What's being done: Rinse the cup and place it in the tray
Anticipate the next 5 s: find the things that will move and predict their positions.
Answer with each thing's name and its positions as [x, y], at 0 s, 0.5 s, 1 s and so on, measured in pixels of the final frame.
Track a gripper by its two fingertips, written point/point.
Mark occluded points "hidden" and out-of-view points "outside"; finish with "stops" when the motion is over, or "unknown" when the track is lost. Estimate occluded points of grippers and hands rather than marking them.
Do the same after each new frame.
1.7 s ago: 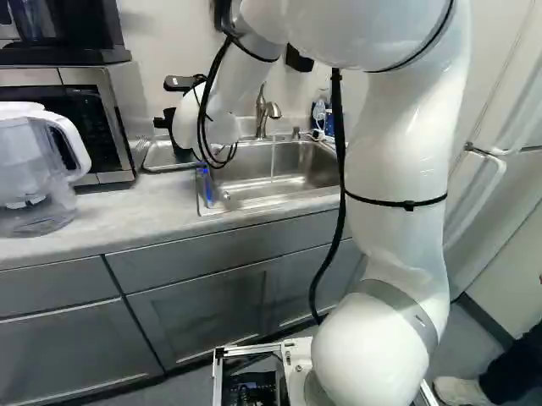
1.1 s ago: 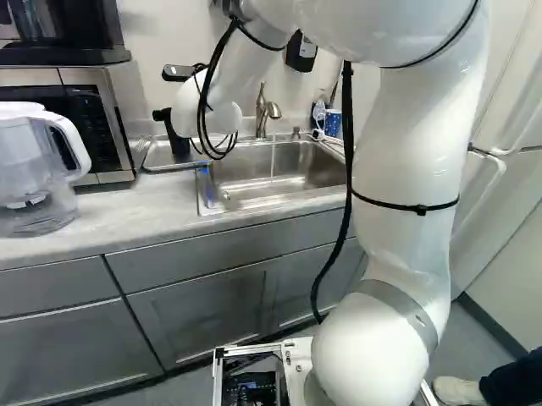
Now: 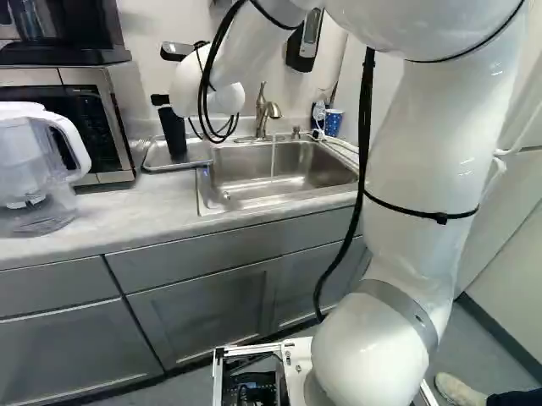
black robot gripper: [165, 105]/[201, 105] [177, 96]/[212, 97] [189, 88]/[224, 89] [204, 81]/[239, 82] [212, 77]/[247, 79] [219, 74]/[254, 77] [226, 70]/[260, 74] [227, 73]/[261, 78] [227, 77]/[262, 82] [229, 79]/[265, 84] [234, 80]/[270, 85]

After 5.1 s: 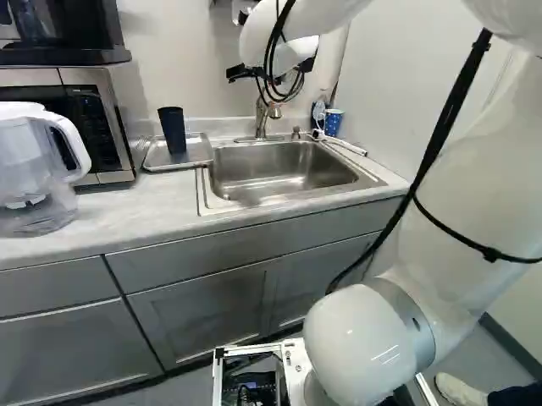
dark blue cup: [173, 130] [173, 130] [173, 130] [173, 130] [173, 130] [173, 130] [173, 130] [174, 129] [176, 128] [181, 124] [186, 118]
black robot gripper: [235, 80]/[271, 85] [244, 85]/[284, 90] [252, 96]/[291, 101] [254, 117]/[296, 118] [258, 137]/[301, 134] [263, 146]/[304, 143] stops

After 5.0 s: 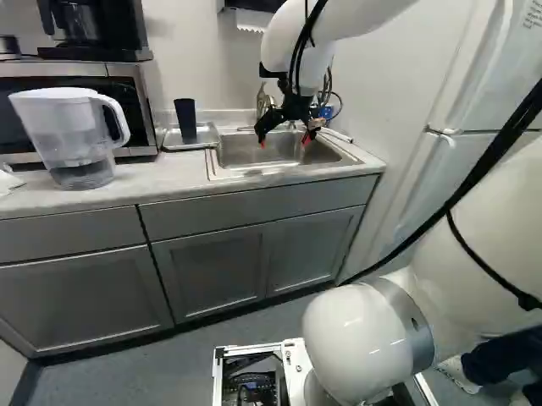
dark blue cup: [186, 118] [200, 115] [214, 111] [220, 110] stops
metal faucet handle: [262, 89] hidden hidden hidden hidden hidden hidden hidden hidden [283, 87] [283, 87]
black robot gripper: [263, 147]/[304, 144] [263, 148]/[304, 144] [263, 148]/[304, 145] [263, 148]/[304, 145] [263, 148]/[304, 145] [263, 149]/[304, 145] [262, 151]/[303, 148] [262, 156]/[302, 152] [262, 161]/[302, 160] [264, 167]/[303, 173] [270, 174]/[307, 193]

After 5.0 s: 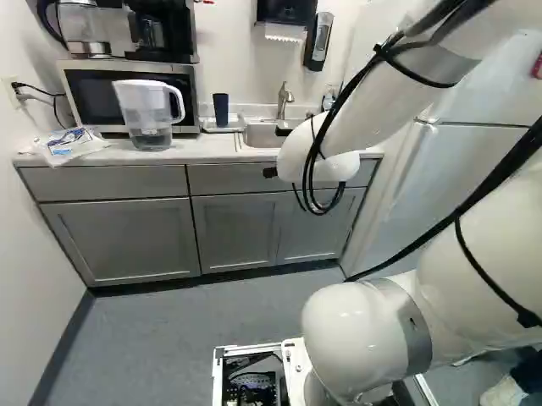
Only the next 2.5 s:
black robot gripper: [270, 174]/[307, 193] [273, 179]/[310, 209] [276, 184]/[313, 223] [277, 186]/[315, 231] stops

